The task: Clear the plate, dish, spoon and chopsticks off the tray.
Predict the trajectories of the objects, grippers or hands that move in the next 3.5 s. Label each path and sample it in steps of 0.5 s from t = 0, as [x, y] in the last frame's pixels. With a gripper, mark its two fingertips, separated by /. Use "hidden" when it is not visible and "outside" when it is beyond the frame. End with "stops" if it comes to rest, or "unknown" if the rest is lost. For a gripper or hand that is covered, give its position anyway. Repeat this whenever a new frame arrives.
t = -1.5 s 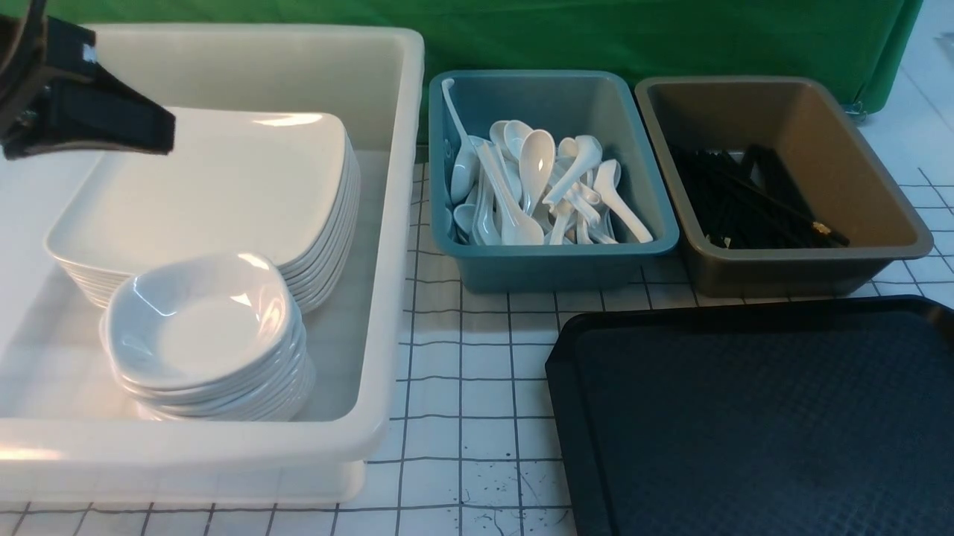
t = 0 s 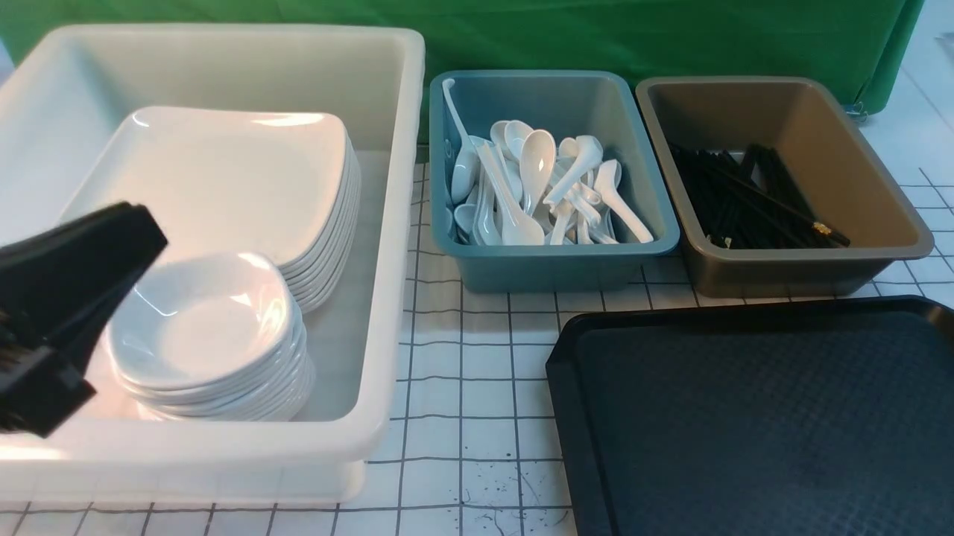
robot's left gripper: [142, 219]/[143, 219] [156, 234]/[156, 234] [160, 243]/[161, 244] outside outside [13, 474]/[15, 473] stops

